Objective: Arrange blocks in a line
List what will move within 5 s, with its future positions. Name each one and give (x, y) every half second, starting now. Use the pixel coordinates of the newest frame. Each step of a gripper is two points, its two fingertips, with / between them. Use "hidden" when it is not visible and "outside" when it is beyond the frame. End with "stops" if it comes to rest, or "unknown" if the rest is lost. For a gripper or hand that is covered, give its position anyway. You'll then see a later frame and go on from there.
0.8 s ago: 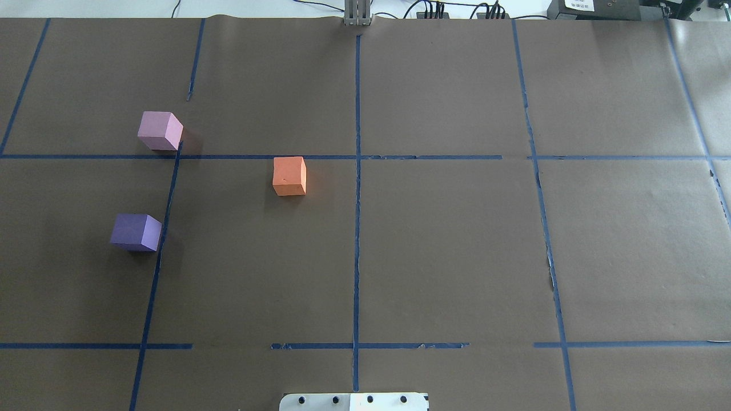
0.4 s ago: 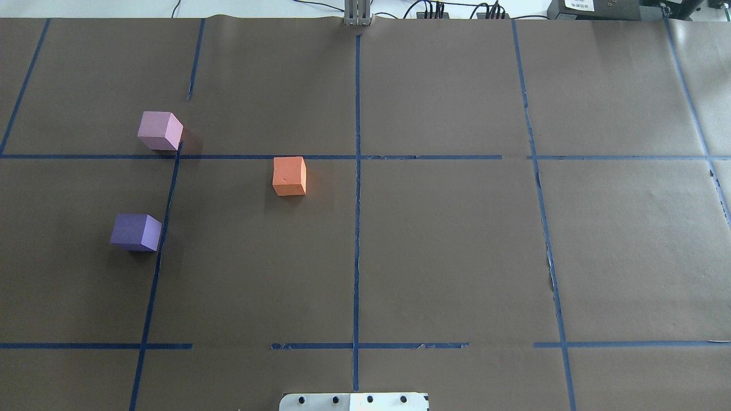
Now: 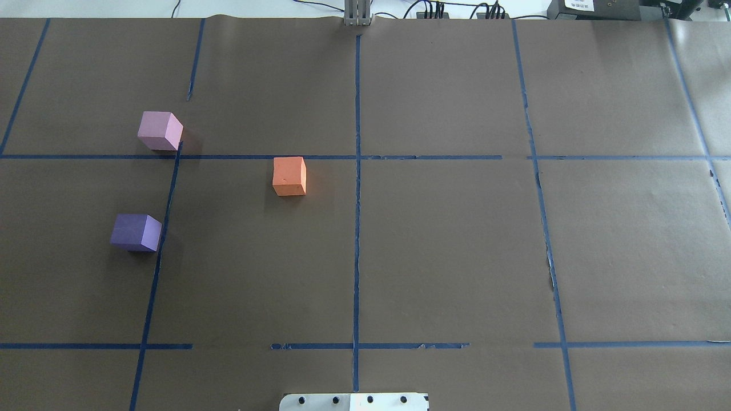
orange block: (289, 176) (289, 176) (289, 176) (289, 176) (288, 176) (241, 168) (161, 176) (148, 179) stops
robot's left gripper: outside (103, 88)/(145, 95) (224, 129)/(265, 129) (265, 161)/(305, 160) (269, 181)/(306, 180) (232, 174)/(256, 174) (137, 180)/(160, 184) (132, 185)/(155, 188) (129, 179)/(167, 183) (79, 134)/(124, 139) outside

